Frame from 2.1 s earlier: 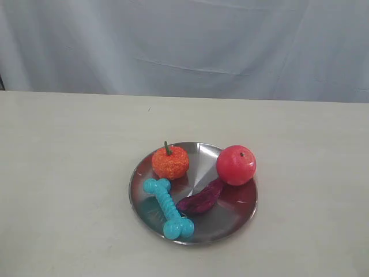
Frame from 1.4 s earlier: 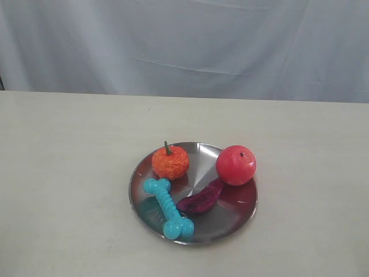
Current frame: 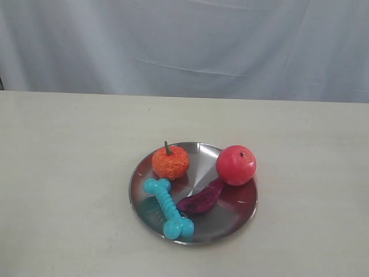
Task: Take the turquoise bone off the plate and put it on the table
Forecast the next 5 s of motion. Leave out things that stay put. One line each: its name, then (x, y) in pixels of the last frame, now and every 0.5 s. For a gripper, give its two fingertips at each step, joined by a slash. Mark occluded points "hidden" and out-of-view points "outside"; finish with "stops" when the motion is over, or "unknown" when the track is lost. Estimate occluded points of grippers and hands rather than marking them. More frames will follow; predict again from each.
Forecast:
turquoise toy bone: (168, 208) (168, 208) (168, 208) (174, 167) (181, 116) (218, 94) (300, 114) (322, 144) (308, 171) (295, 192) (292, 192)
robot's right gripper: outside (284, 12)/(284, 12) (201, 95)/(202, 94) (148, 185)/(171, 173) (152, 185)/(166, 178) (236, 53)/(255, 43) (346, 68)/(367, 64) (296, 154)/(312, 152) (287, 189)/(301, 187) (283, 189)/(305, 187) (287, 157)/(314, 155)

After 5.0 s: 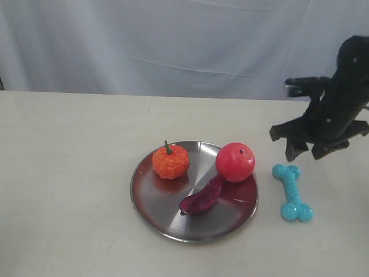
robot's right gripper: (287, 157)/(314, 155) outside outside outside outside outside outside outside outside stops

